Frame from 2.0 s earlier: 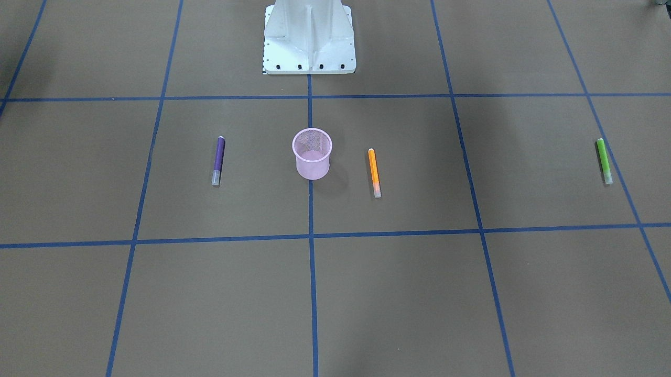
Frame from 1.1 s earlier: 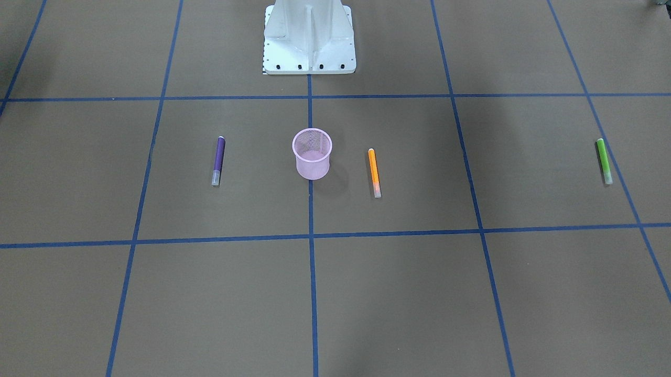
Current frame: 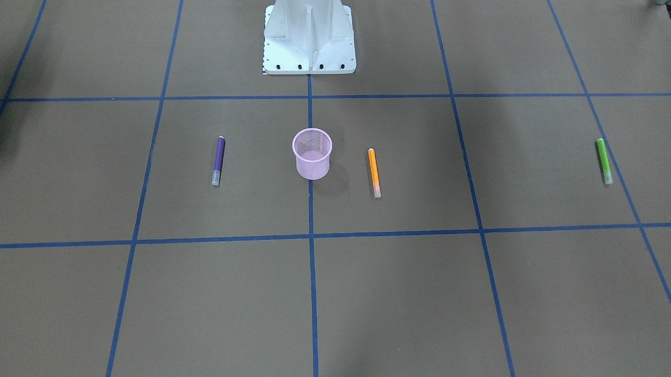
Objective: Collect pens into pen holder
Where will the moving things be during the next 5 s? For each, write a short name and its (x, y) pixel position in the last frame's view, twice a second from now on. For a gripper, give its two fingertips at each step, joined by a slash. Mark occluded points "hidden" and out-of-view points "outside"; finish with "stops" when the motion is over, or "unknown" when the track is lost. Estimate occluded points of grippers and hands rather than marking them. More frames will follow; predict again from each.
yellow pen: hidden hidden hidden (221, 178) (259, 166) (298, 154) (313, 150) stops
robot's left gripper: outside outside outside outside outside outside outside outside outside/(667, 155) (670, 178)/(634, 171) (646, 174)/(614, 168)
robot's right gripper: outside outside (102, 198)/(94, 203) (246, 176)/(239, 180) (308, 154)/(301, 158) (321, 143)/(314, 147) (328, 136)/(302, 150) (295, 167)/(253, 179) (182, 198)/(131, 205) (51, 196)/outside (26, 193)/outside

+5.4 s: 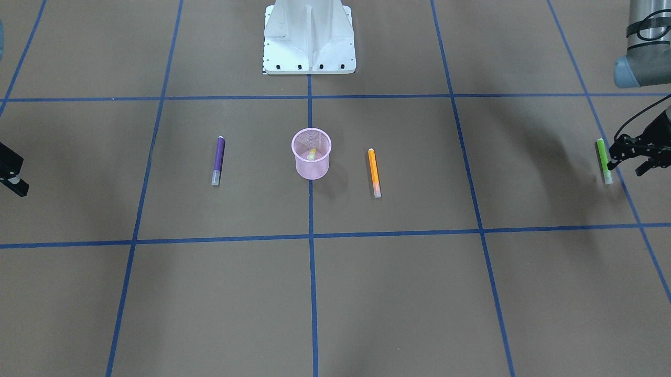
green pen: (604, 161) (604, 161) (604, 161) (604, 161) (604, 161) (605, 162) (598, 168) (575, 184) (534, 191) (415, 161) (326, 139)
robot's left gripper: (636, 175)/(609, 169) (624, 176)/(603, 172) (616, 178)/(598, 173) (613, 177)/(599, 174) (614, 177)/(600, 173) (612, 177)/(601, 174) (608, 177)/(601, 176) (587, 192)/(580, 189) (536, 206)/(529, 200) (411, 180)/(406, 174) (309, 129)/(305, 122)

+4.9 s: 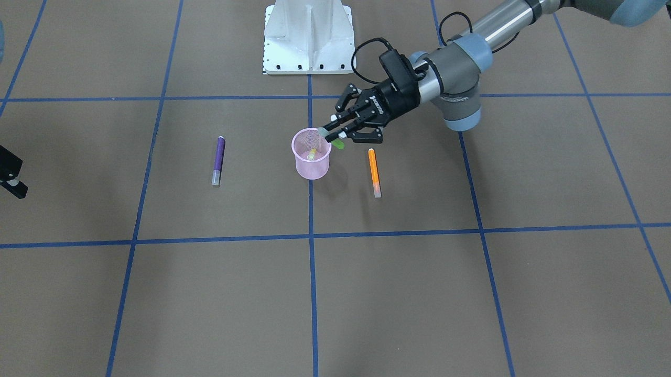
green pen: (331, 139) (312, 137) (305, 141) (314, 150) (314, 149) (314, 150) (312, 153) stops
robot's left gripper: (326, 140)/(322, 133) (298, 129)/(295, 123) (293, 138)/(289, 129) (309, 153)/(291, 119) (351, 180)/(327, 146) (446, 193)/(412, 157) (578, 192)/(534, 163) (661, 195)/(610, 172) outside/(622, 169) outside/(621, 163) outside/(620, 160)
robot's right gripper: (23, 195)/outside (23, 195)/outside (23, 196)/outside (23, 195)/outside (26, 195)/outside (53, 194)/outside (108, 192)/(58, 194) (173, 179)/(129, 177) (215, 172)/(176, 171) (223, 174)/(193, 174) (226, 170)/(203, 171)

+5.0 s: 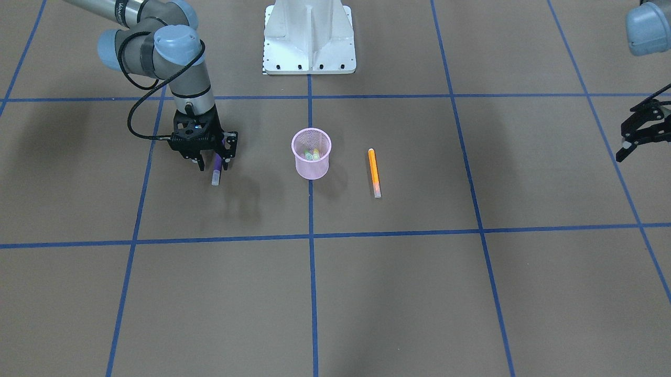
purple pen: (218, 160) (218, 160) (218, 161) (217, 162) (223, 174) (254, 164) (287, 152) (303, 148) (306, 152) stops
robot's left gripper: outside/(620, 160) outside/(620, 159) outside/(620, 158) outside/(620, 157) (670, 178)/(618, 156) (669, 178)/(617, 156) (669, 179)/(617, 157) (668, 180)/(617, 158) (666, 180)/(615, 159) (666, 180)/(615, 159) (654, 181)/(604, 159)
robot's right gripper: (226, 170)/(202, 171) (223, 170)/(209, 170) (222, 169)/(212, 170) (221, 170)/(214, 171) (228, 180)/(220, 180) (265, 163)/(256, 164) (296, 154)/(288, 155) (307, 156)/(299, 157) (309, 153)/(301, 155) (318, 147)/(290, 151) (321, 146)/(282, 154)

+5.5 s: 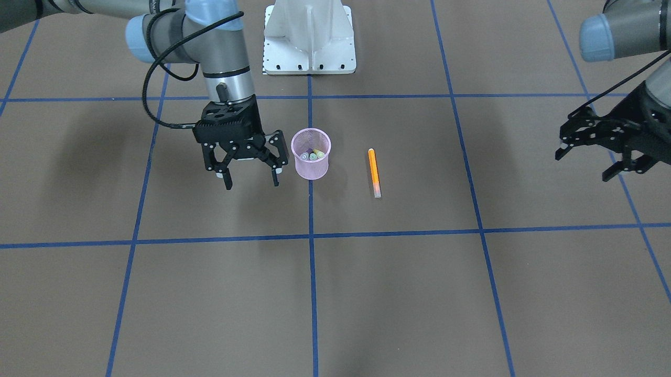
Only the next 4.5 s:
orange pen: (374, 173) (374, 173) (374, 173) (374, 173) (374, 173) (374, 173) (374, 173) (374, 173) (365, 170) (341, 160)
robot's left gripper: (602, 178)/(558, 158) (503, 180)/(464, 170) (435, 176)/(399, 173) (407, 179)/(372, 178) (398, 180)/(366, 179) (386, 178)/(367, 177) (382, 178)/(369, 177) (378, 177)/(372, 177) (371, 173)/(364, 172) (339, 164)/(333, 161)
robot's right gripper: (278, 185)/(235, 189) (194, 205)/(144, 209) (93, 219)/(36, 229) (16, 221)/outside (2, 218)/outside stops

